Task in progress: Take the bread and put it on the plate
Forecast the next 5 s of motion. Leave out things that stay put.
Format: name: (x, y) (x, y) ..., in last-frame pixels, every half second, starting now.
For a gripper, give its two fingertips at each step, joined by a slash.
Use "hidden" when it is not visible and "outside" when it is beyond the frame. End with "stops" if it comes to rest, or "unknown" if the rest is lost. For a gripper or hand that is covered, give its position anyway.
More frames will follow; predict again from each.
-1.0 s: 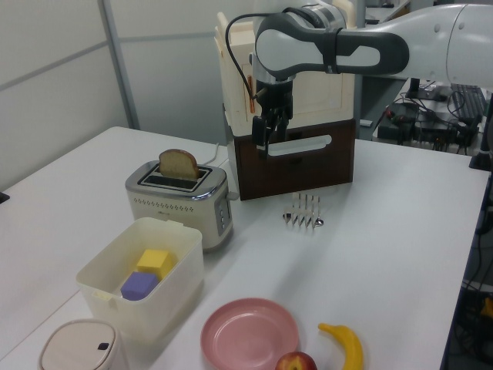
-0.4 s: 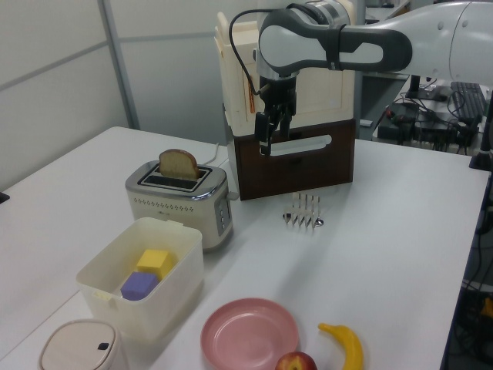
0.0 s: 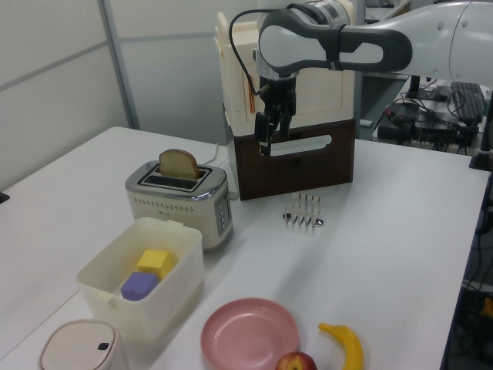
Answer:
slice of bread: (180, 176) (180, 176) (180, 176) (180, 176) (180, 176) (180, 176) (180, 175) (180, 174) (177, 163) (169, 126) (178, 116)
gripper: (283, 137)/(266, 153) (265, 136)/(247, 151) (237, 135)/(216, 147) (219, 130)/(196, 139) (207, 142)/(184, 152) (202, 153)/(183, 161) (193, 159)/(188, 161) (191, 159)/(189, 159) (188, 146)/(186, 147) (183, 112)/(181, 112) (194, 95)/(192, 96)

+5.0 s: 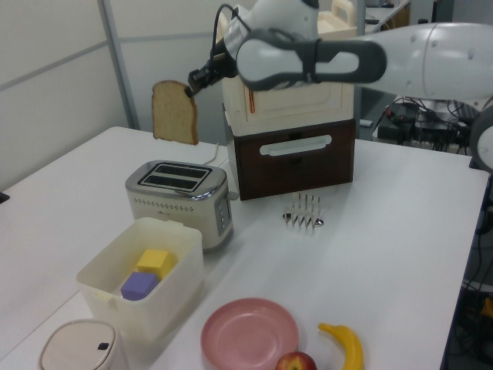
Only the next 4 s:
slice of bread: (174, 113) (217, 158) (242, 219) (243, 268) (244, 306) (248, 330) (249, 335) stops
gripper: (191, 93)/(189, 94) (225, 128)/(223, 128) (240, 182)/(239, 183) (235, 235)/(234, 236) (231, 271)/(231, 272) (233, 293)/(233, 295) (237, 279)/(232, 293) (252, 207)/(241, 224) (280, 161)/(268, 179)

